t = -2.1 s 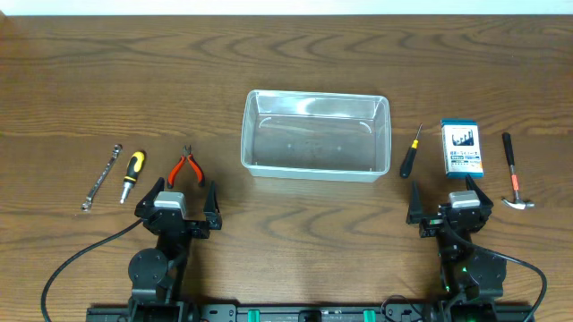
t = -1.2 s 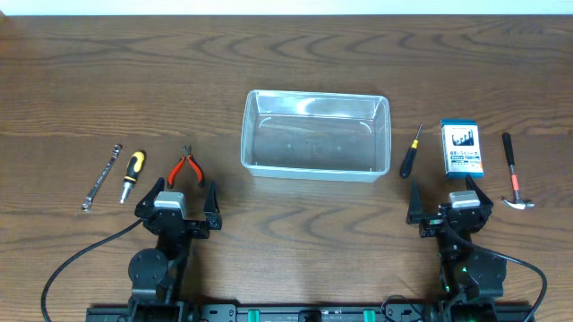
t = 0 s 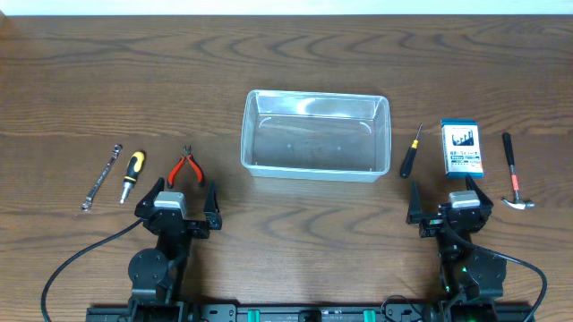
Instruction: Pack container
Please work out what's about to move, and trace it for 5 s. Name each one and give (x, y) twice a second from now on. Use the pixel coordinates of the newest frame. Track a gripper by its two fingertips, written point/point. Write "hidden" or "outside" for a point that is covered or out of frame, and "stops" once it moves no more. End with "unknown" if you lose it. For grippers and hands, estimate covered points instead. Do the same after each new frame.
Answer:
robot's left gripper: (165, 179)/(212, 184) (165, 179)/(212, 184) (169, 191)/(214, 193) (156, 198)/(205, 198) (155, 205)/(205, 204) stops
robot's right gripper: (414, 183)/(465, 177) (414, 182)/(464, 177) (409, 183)/(454, 178) (428, 182)/(482, 182) (432, 169)/(485, 179) (411, 145)/(456, 157) (401, 148)/(443, 163) (395, 156)/(434, 170) (394, 154)/(431, 169) (394, 156)/(423, 168) (402, 159)/(415, 164)

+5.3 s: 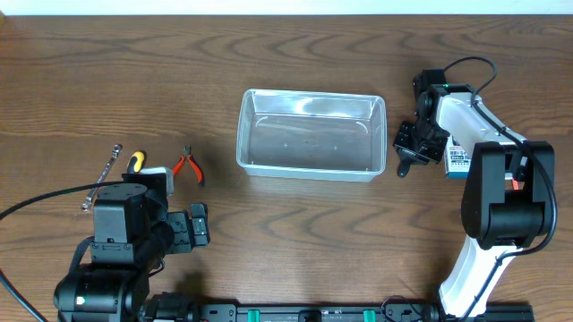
thin black-handled screwdriver: (410, 154) (411, 152) (393, 79) (319, 139) (312, 163) (312, 167) stops
robot's right gripper: (405, 160)/(412, 163) (408, 158)/(412, 160) (391, 85)/(397, 83) (317, 150)/(318, 145) (319, 171)/(319, 166) (320, 180)/(322, 161) (362, 104)/(400, 78) (477, 108)/(526, 111) (452, 138)/(493, 138) (445, 148)/(485, 147) (440, 154)/(479, 154)

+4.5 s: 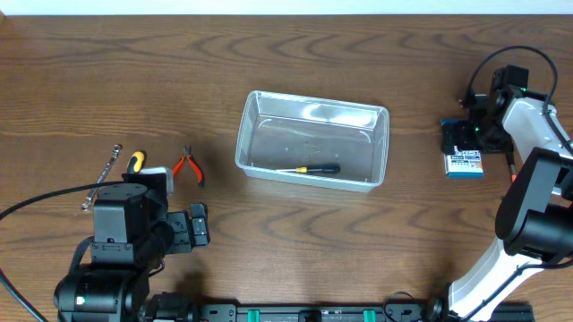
blue and white box: (462, 148) (462, 148) (460, 148) (433, 123) (368, 85) (317, 140) (319, 150) stops
robot's right gripper: (444, 149)/(484, 148) (440, 154)/(478, 154) (445, 153)/(471, 154) (442, 143)/(469, 143) (342, 119)/(359, 90) (319, 154)/(328, 129) (320, 165)/(329, 142) (328, 161)/(344, 125) (365, 160)/(365, 160) (350, 192)/(350, 192) (348, 193)/(348, 193)

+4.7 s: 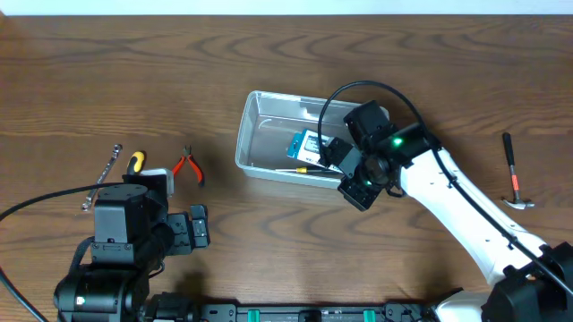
robot's right gripper: (348, 194)/(348, 194) (351, 195)/(351, 195) (355, 184)/(355, 184) (358, 176)/(358, 176) (347, 182)/(383, 153) (478, 150)/(533, 162) (521, 157)/(567, 179) (502, 170)/(540, 186) (494, 177)/(529, 191) (492, 179)/(522, 190) (502, 182)/(512, 186)

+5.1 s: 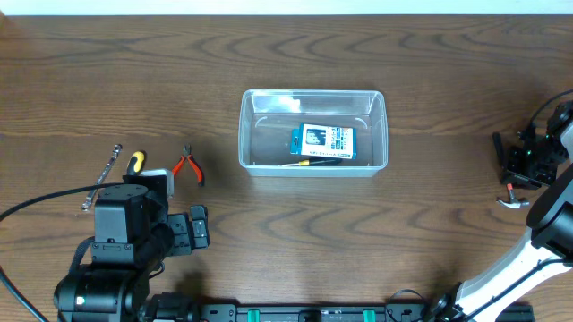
small claw hammer: (507, 174) (511, 174) (503, 164) (372, 113) (316, 123) (315, 136) stops
robot's left gripper: (156, 212)/(205, 211) (155, 212)/(205, 211) (156, 212)/(205, 211) (156, 212)/(205, 211) (155, 212)/(205, 211) (156, 212)/(205, 211) (155, 210)/(205, 209) (156, 176)/(205, 167) (178, 169)/(219, 157) (177, 171)/(215, 158) (176, 179)/(214, 166)
robot's right gripper: (503, 182)/(511, 185) (506, 183)/(508, 184) (498, 171)/(499, 171) (374, 92)/(375, 91) (325, 134)/(326, 132) (327, 149)/(331, 125) (328, 128)/(348, 87) (463, 92)/(523, 84) (454, 103)/(506, 102) stops

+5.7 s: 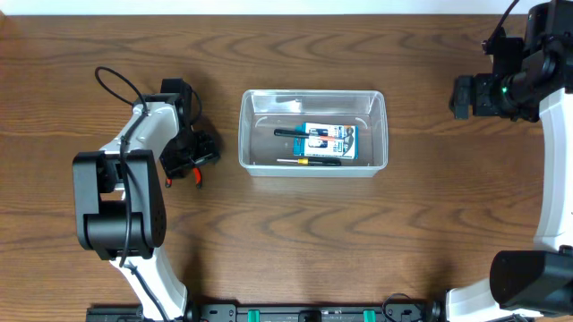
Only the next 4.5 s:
red-handled pliers: (184, 167) (184, 167) (183, 165) (179, 164) hidden hidden hidden hidden (292, 152) (292, 152)
robot's left gripper: (185, 174)/(213, 163) (193, 171)/(205, 166) (198, 169)/(199, 169) (190, 133)/(191, 133) (290, 127)/(291, 128) (291, 144)/(292, 145) (285, 138)/(295, 163) (236, 98)/(265, 138) (92, 121)/(145, 131) (113, 159)/(156, 159)
robot's right gripper: (452, 104)/(502, 104) (452, 104)/(502, 104) (452, 104)/(502, 104) (512, 104)/(559, 127) (529, 110)/(571, 139) stops

